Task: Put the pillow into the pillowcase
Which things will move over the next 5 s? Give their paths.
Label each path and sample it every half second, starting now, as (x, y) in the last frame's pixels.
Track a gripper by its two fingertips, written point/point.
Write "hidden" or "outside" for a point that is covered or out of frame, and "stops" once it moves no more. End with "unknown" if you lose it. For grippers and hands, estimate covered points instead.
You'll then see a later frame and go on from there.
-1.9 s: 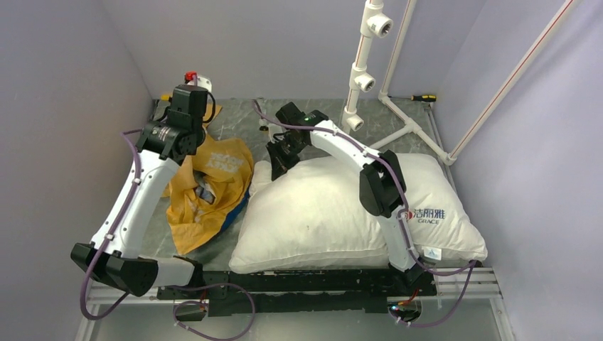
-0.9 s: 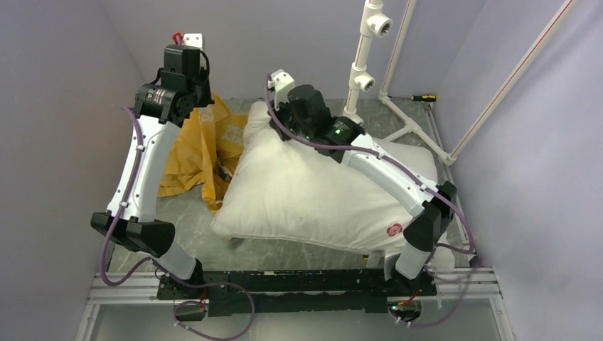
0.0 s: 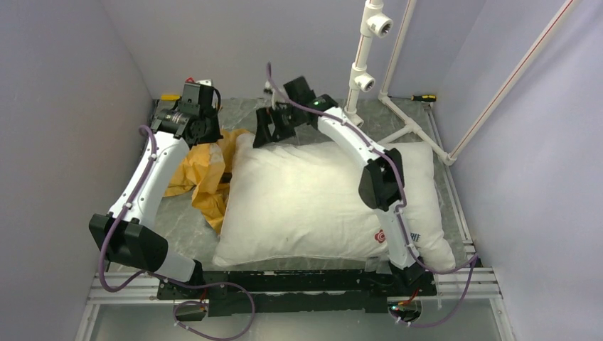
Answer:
white pillow: (328, 202) (328, 205) (322, 194) (317, 182) (316, 175) (318, 172) (321, 170) (318, 183) (312, 197) (310, 202) (307, 205)
yellow and blue pillowcase: (205, 174) (204, 173) (202, 172) (200, 170) (201, 169) (203, 168) (205, 168) (197, 174) (192, 182) (196, 188) (199, 193)
robot's left gripper: (214, 137)/(214, 137) (213, 132)/(213, 132) (211, 119)/(211, 119) (197, 120)/(197, 120) (177, 118)/(177, 118) (174, 130)/(174, 130) (179, 130)/(179, 130) (196, 106)/(196, 106) (202, 108)/(202, 108) (201, 124)/(201, 124) (200, 119)/(200, 119)
robot's right gripper: (254, 147)/(270, 143) (252, 160)/(252, 160) (265, 125)/(266, 125) (269, 96)/(269, 96) (277, 84)/(277, 84) (289, 76)/(290, 76) (296, 73)/(297, 73) (252, 103)/(252, 102) (236, 124)/(237, 123) (230, 156)/(230, 155) (220, 162)/(220, 162)

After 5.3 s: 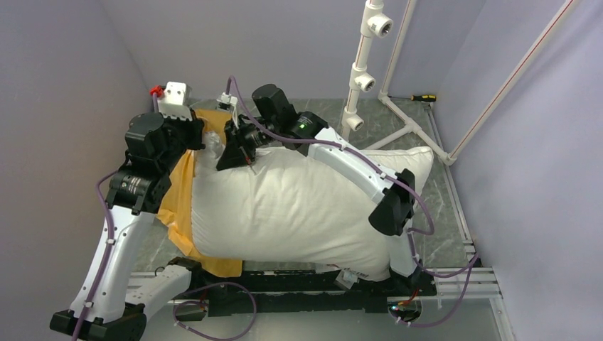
white pillow: (304, 206) (307, 198) (310, 190) (313, 182) (312, 189) (311, 197) (305, 204) (305, 197) (304, 192) (299, 204) (298, 198)
yellow and blue pillowcase: (198, 195) (198, 193) (198, 192) (199, 190) (198, 190) (198, 190) (199, 192) (199, 185) (196, 181) (194, 190) (196, 183)
robot's left gripper: (204, 119)/(204, 119) (226, 120)/(226, 120) (219, 109)/(219, 109) (206, 110)/(206, 110) (211, 107)/(211, 107) (206, 107)/(206, 107) (209, 115)/(209, 115) (228, 110)/(228, 110) (206, 102)/(206, 102) (196, 108)/(196, 108) (220, 116)/(220, 116)
robot's right gripper: (218, 169)/(218, 168) (229, 140)/(229, 140) (241, 117)/(241, 117) (267, 108)/(268, 108) (251, 111)/(251, 111) (232, 140)/(232, 140) (215, 165)/(215, 164) (222, 140)/(222, 140) (233, 126)/(233, 126) (219, 165)/(219, 165) (210, 168)/(210, 168)

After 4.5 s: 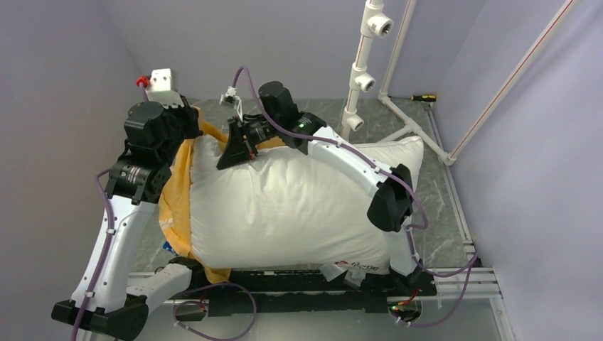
white pillow: (299, 205) (298, 198) (299, 190) (301, 185) (303, 184) (305, 183) stops
yellow and blue pillowcase: (194, 191) (196, 182) (200, 169) (212, 146) (218, 138) stops
robot's left gripper: (197, 109)/(197, 109) (221, 116)/(221, 116) (226, 113)/(226, 113) (226, 137)/(226, 137) (198, 157)/(222, 161) (179, 178)/(204, 163) (189, 190)/(197, 183) (217, 182)/(217, 182) (201, 202)/(218, 193) (184, 200)/(201, 187) (201, 180)/(201, 180)
robot's right gripper: (218, 168)/(218, 168) (210, 165)/(210, 165) (228, 113)/(228, 113) (238, 105)/(238, 105) (252, 92)/(252, 92) (261, 92)/(261, 92) (261, 92)/(261, 92) (263, 91)/(263, 91) (262, 88)/(265, 93) (266, 85)/(284, 92) (222, 140)/(245, 126)

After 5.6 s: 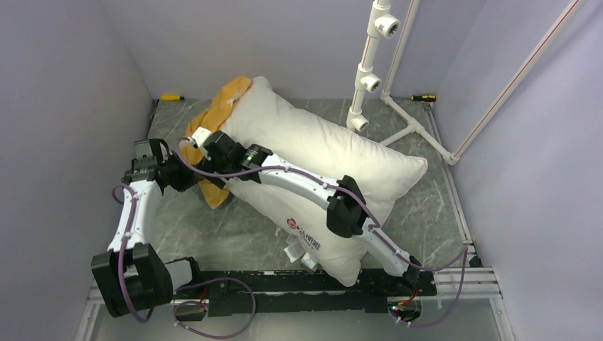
white pillow: (311, 175) (312, 176) (312, 178) (310, 183) (309, 187) (312, 187) (317, 189) (317, 193) (316, 194) (311, 192) (306, 196)
yellow and blue pillowcase: (215, 138) (214, 145) (214, 152) (208, 167) (205, 174) (209, 167) (213, 167) (208, 180) (205, 184) (202, 186) (198, 192)
robot's left gripper: (203, 177)/(203, 177) (212, 190)/(212, 190) (228, 173)/(228, 173) (203, 176)/(228, 169) (210, 164)/(212, 164) (217, 143)/(217, 143) (254, 125)/(254, 125) (193, 131)/(224, 128) (197, 138)/(218, 130) (211, 136)/(211, 136) (210, 145)/(210, 145)
robot's right gripper: (219, 177)/(233, 158) (231, 150)/(231, 150) (216, 148)/(217, 148) (220, 159)/(220, 159) (224, 155)/(224, 155) (223, 148)/(223, 149) (219, 153)/(219, 153) (223, 174)/(223, 174) (221, 182)/(221, 182) (226, 176)/(237, 170) (241, 112)/(259, 108)

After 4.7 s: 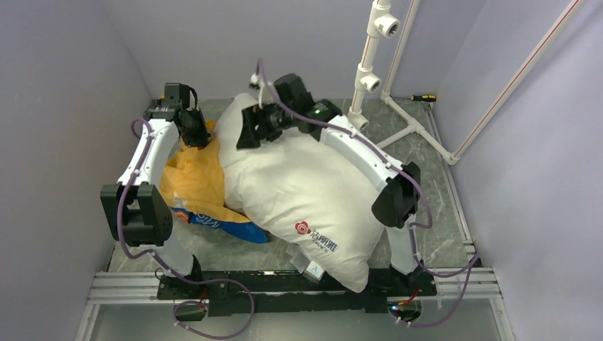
white pillow: (309, 191) (304, 199) (298, 208) (296, 211) (296, 211) (296, 209) (297, 207) (300, 205) (296, 209) (295, 212) (292, 212)
yellow and blue pillowcase: (201, 187) (196, 196) (191, 206) (188, 211) (187, 213) (186, 211) (185, 206) (184, 197) (184, 205) stops
robot's left gripper: (210, 144)/(210, 144) (208, 145)/(210, 145) (177, 122)/(199, 115) (186, 141)/(203, 135) (186, 171)/(198, 165) (192, 162)/(192, 162) (219, 110)/(219, 110) (197, 107)/(197, 107) (206, 113)/(206, 113) (207, 115)/(207, 115) (221, 108)/(221, 108)
robot's right gripper: (238, 147)/(254, 139) (243, 126)/(256, 127) (238, 158)/(239, 158) (231, 173)/(231, 172) (231, 172)/(232, 172) (233, 170)/(234, 170) (230, 159)/(230, 159) (237, 154)/(237, 154) (225, 168)/(225, 168) (222, 174)/(222, 174) (220, 167)/(220, 167)

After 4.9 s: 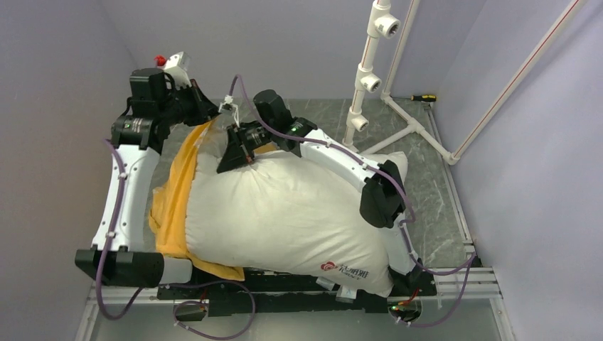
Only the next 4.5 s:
white pillow: (292, 214) (287, 199) (298, 198) (296, 206) (293, 214) (291, 222) (292, 214) stops
yellow and blue pillowcase: (183, 205) (180, 190) (183, 189) (180, 195) (177, 202) (174, 208) (176, 203) (178, 200) (177, 202) (175, 204)
robot's left gripper: (222, 110)/(222, 110) (235, 107)/(235, 107) (221, 123)/(221, 123) (199, 146)/(199, 146) (178, 141)/(178, 141) (197, 132)/(197, 132) (210, 126)/(210, 126) (198, 133)/(198, 133) (193, 139)/(193, 139) (180, 142)/(180, 142)
robot's right gripper: (218, 172)/(218, 172) (226, 125)/(226, 125) (237, 134)/(237, 134) (227, 174)/(227, 174) (222, 197)/(222, 197) (206, 201)/(206, 201) (210, 165)/(210, 165) (224, 142)/(235, 136) (217, 154)/(228, 157) (226, 157)/(227, 157)

